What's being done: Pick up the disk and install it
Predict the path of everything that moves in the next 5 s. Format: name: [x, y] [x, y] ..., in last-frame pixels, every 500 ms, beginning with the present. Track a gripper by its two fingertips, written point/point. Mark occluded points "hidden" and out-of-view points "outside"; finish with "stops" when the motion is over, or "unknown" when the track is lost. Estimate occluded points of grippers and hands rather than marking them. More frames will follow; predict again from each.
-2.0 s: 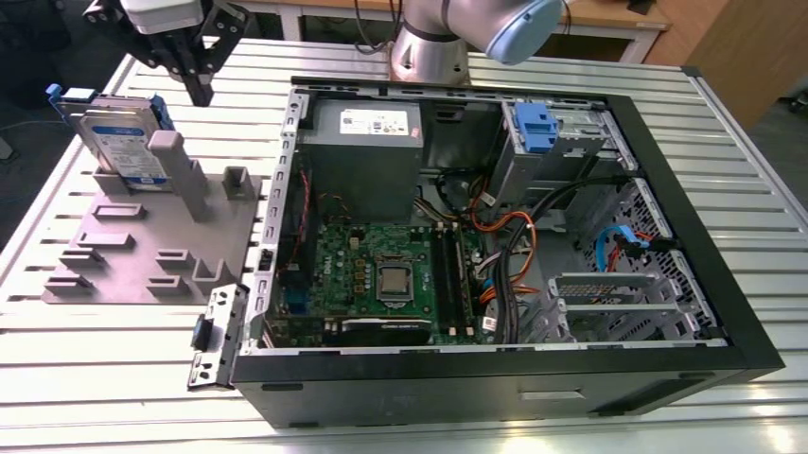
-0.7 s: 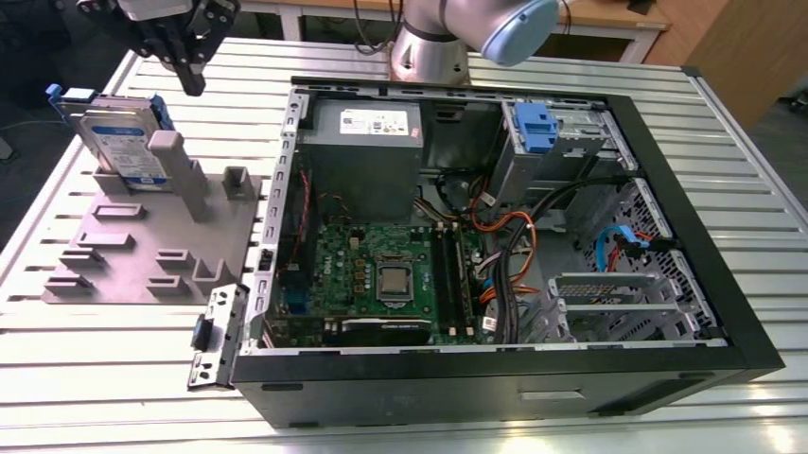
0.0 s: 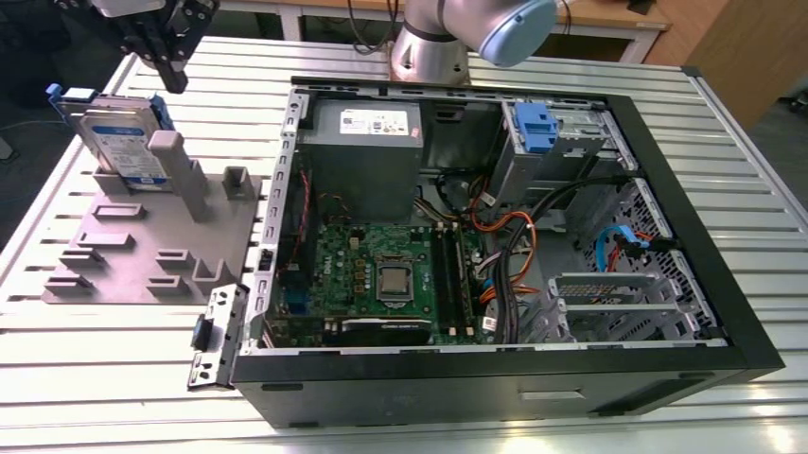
gripper: [180, 87]/[180, 87] [177, 88]/[176, 88] [176, 89]/[175, 89] [176, 90]/[175, 90] [173, 90]/[173, 90] [173, 90]/[172, 90] [173, 90]/[172, 90] [172, 90]/[172, 90] [170, 90]/[169, 90] [168, 90]/[168, 90] [151, 88]/[151, 88]

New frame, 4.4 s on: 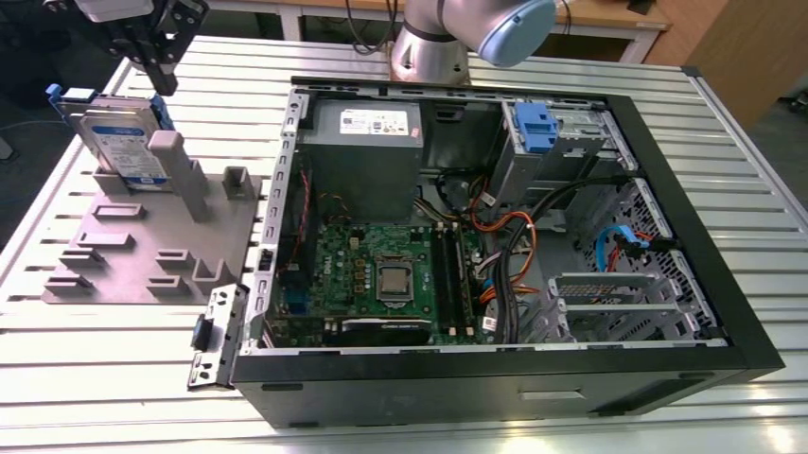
gripper: [170, 90]/[169, 90] [155, 89]/[155, 89] [140, 88]/[140, 88] [136, 89]/[136, 88] [136, 89]/[136, 89] [134, 89]/[134, 89] [129, 89]/[129, 88] [127, 89]/[127, 88] [126, 88]/[126, 88] [117, 87]/[116, 87] [103, 86]/[103, 86]

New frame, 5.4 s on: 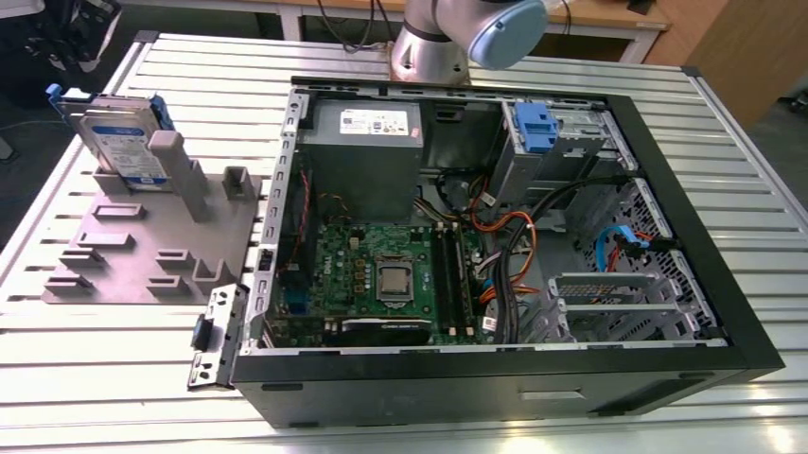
gripper: [95, 87]/[94, 87] [89, 87]/[88, 87] [82, 87]/[82, 87] stops

